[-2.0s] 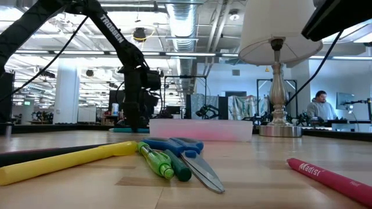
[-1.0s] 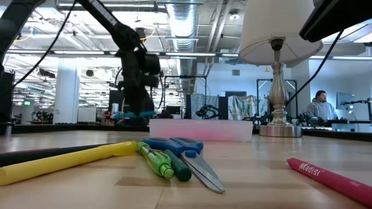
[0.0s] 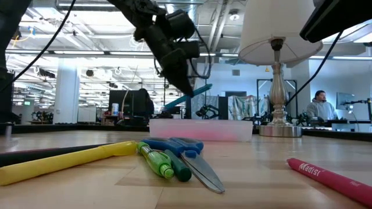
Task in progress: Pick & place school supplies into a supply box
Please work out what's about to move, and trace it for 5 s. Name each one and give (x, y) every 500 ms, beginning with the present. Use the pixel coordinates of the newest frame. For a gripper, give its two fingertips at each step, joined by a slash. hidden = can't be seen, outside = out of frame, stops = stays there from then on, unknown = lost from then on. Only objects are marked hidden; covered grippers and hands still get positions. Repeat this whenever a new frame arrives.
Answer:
teal pen: (186, 98) (196, 93) (197, 103) (197, 112) hidden hidden hidden hidden hidden hidden hidden
robot's left gripper: (193, 95)/(193, 95) (203, 90)/(203, 90) (199, 100)/(199, 100) (201, 112)/(201, 111) (199, 115)/(200, 115) (199, 106)/(200, 106) (158, 48)/(153, 45) (92, 60)/(84, 59) (82, 18)/(72, 12) outside outside
robot's right gripper: (308, 39)/(303, 37) (312, 38)/(307, 37) (319, 36)/(313, 34) (319, 36)/(313, 34) (320, 36)/(314, 35) (320, 36)/(314, 35) outside outside outside outside outside

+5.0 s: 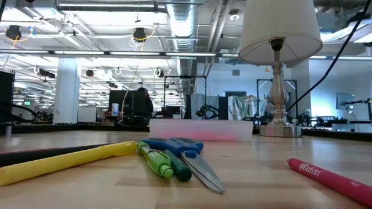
black pen: hidden hidden hidden (357, 160) (357, 160) (357, 160) (356, 160) (358, 161) (355, 160) (355, 160) (309, 141)

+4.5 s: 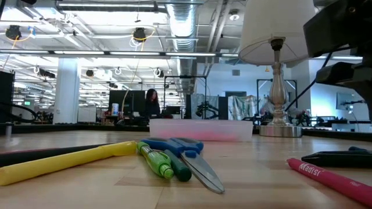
black pen: (355, 160) (309, 141) (264, 122) (227, 107) hidden hidden hidden hidden hidden hidden hidden
robot's left gripper: outside outside outside outside outside (60, 3)/outside (69, 13)/(61, 8) (36, 29)/(12, 17) outside outside outside
robot's right gripper: outside outside (292, 105)/(292, 104) (224, 110)/(224, 110) (198, 117)/(198, 117) (197, 124)/(198, 122) (214, 82)/(213, 82) outside outside (304, 2)/(293, 8) (295, 10)/(285, 15)

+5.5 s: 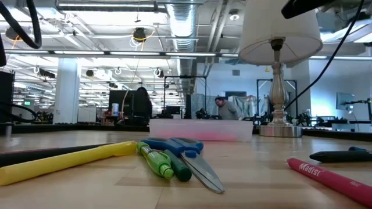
dark green crayon: hidden hidden hidden hidden hidden (23, 148) (72, 128) (137, 103) (176, 93) hidden hidden
robot's left gripper: outside outside outside outside outside (14, 160)/(12, 160) (85, 128)/(85, 128) (147, 95)/(147, 96) (191, 89)/(191, 90) (196, 93)/(196, 93) (190, 125)/(190, 125)
robot's right gripper: (295, 10)/(285, 14) (294, 9)/(284, 14) (294, 9)/(284, 14) (294, 9)/(284, 14) (294, 9)/(284, 14) (294, 9)/(284, 14) (294, 9)/(284, 14) (299, 10)/(288, 15) (299, 9)/(288, 15) (299, 10)/(288, 15) (304, 13)/(292, 18)

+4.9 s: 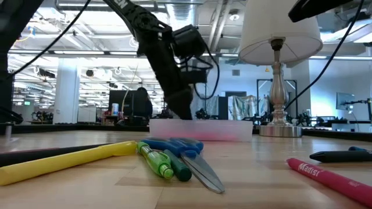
black pen: (355, 157) (355, 157) (355, 157) (355, 157) (355, 157) (355, 157) (358, 157) (357, 157) (348, 141) (336, 115) (272, 108)
robot's left gripper: (192, 124)/(192, 124) (185, 126)/(184, 128) (187, 110)/(187, 112) (119, 90)/(118, 90) (79, 51)/(73, 54) (36, 20)/(28, 18) (29, 9)/(18, 5) (29, 3)/outside stops
robot's right gripper: (304, 13)/(292, 18) (304, 13)/(292, 17) (304, 13)/(292, 17) (316, 8)/(302, 14) (344, 102)/(328, 98) (349, 129)/(329, 125) outside/(357, 169) outside outside (329, 119)/(329, 119) (230, 106)/(230, 106)

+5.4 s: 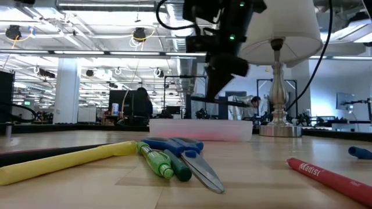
black pen: (221, 102) (201, 111) hidden hidden hidden hidden hidden hidden hidden hidden hidden
red crayon: (31, 152) (31, 152) (31, 152) (31, 152) (31, 152) (31, 152) (31, 152) (27, 152) (23, 151) (16, 150) (10, 150)
robot's left gripper: outside (49, 19)/(42, 21) (54, 32)/(49, 34) (54, 31)/(48, 33) (54, 53)/(46, 50) (43, 87)/(33, 82) (50, 101)/(39, 96) (32, 140)/(11, 143) (21, 157)/(0, 162) outside outside
robot's right gripper: (207, 102)/(207, 102) (194, 111)/(194, 111) (190, 115)/(190, 114) (202, 103)/(201, 103) (226, 77)/(220, 78) (286, 26)/(276, 25) outside outside outside stops

